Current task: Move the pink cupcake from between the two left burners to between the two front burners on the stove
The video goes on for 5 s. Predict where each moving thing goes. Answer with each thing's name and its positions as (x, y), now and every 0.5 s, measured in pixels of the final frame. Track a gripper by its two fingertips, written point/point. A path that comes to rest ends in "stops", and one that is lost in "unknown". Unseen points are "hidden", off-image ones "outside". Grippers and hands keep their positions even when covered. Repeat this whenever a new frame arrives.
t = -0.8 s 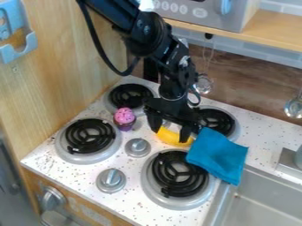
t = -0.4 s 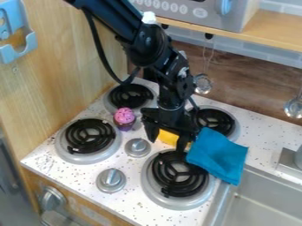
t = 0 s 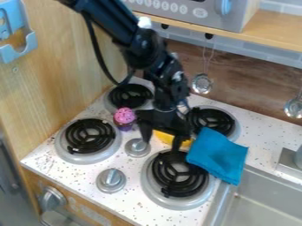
pink frosted cupcake: (125, 119) (125, 119) (125, 119) (125, 119) (125, 119) (123, 117) (122, 116) (118, 116) (111, 121) (103, 139) (98, 151)
black robot gripper: (147, 142)/(175, 152) (113, 129)/(140, 133) (108, 121)/(135, 122) (109, 119)/(135, 120) (110, 118)/(136, 119) (110, 121)/(134, 120) (111, 123)/(133, 121) (107, 124)/(130, 121) (98, 130)/(125, 127) (87, 147)/(117, 144) (83, 158)/(112, 156)

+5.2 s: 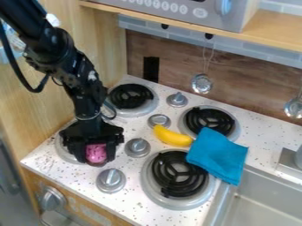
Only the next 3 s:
pink frosted cupcake: (96, 154) (108, 152) (115, 152) (118, 152) stops
black robot gripper: (82, 162)/(110, 160) (94, 159)/(121, 157) (100, 158)/(129, 156) (101, 152)/(131, 151) (78, 129)/(110, 129) (54, 111)/(88, 112) (54, 111)/(88, 112)

